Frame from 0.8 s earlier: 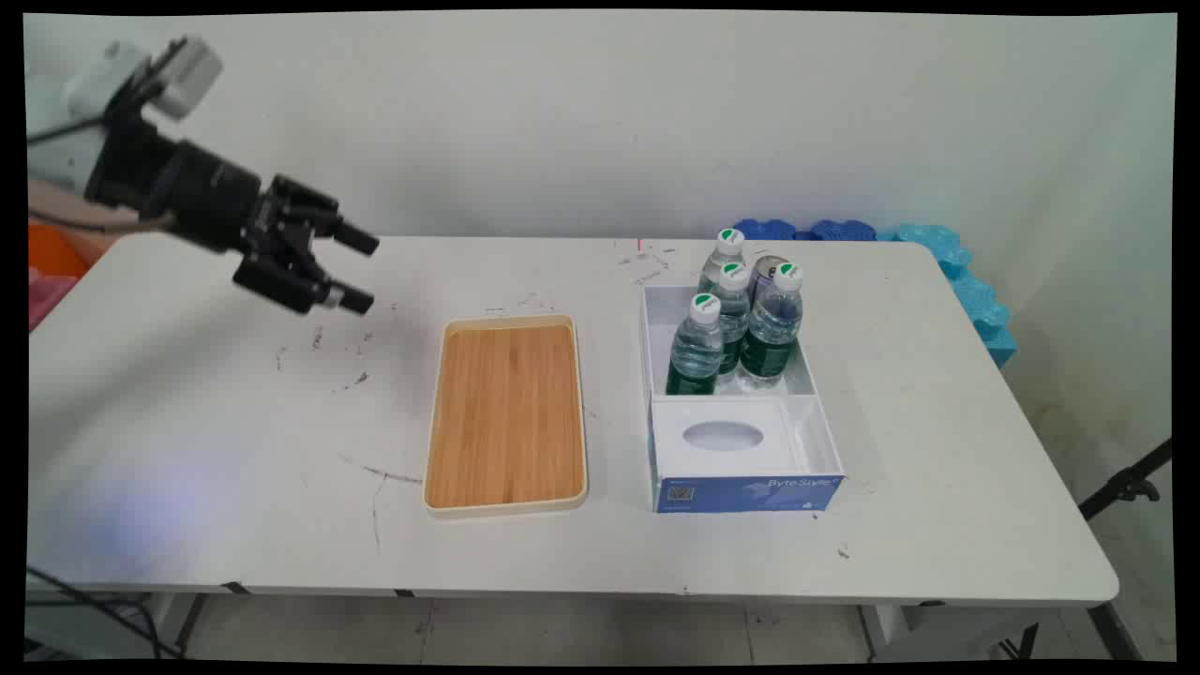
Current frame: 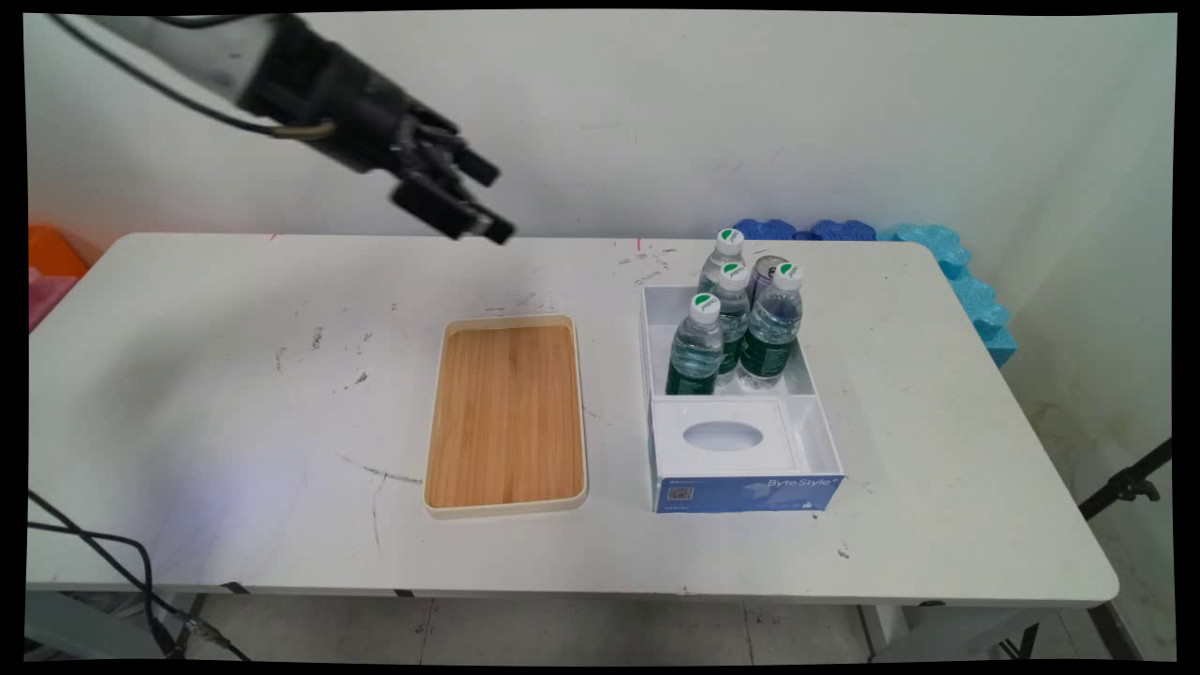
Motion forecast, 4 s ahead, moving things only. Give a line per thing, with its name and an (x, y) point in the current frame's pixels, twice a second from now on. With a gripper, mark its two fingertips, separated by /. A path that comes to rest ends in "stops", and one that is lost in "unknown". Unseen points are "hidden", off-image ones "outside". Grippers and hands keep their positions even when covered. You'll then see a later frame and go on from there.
water bottle with green label: (694, 364) (694, 364) (694, 364) (694, 364) (694, 364) (694, 353) (680, 290) (619, 285) (543, 307)
robot gripper: (508, 234)/(495, 176) (596, 281)/(576, 221) (672, 326)/(648, 266) (693, 356)/(672, 301) (707, 363)/(691, 321) (712, 358)/(700, 326) (698, 299)/(686, 269) (636, 294)/(625, 259) (558, 314)/(550, 272)

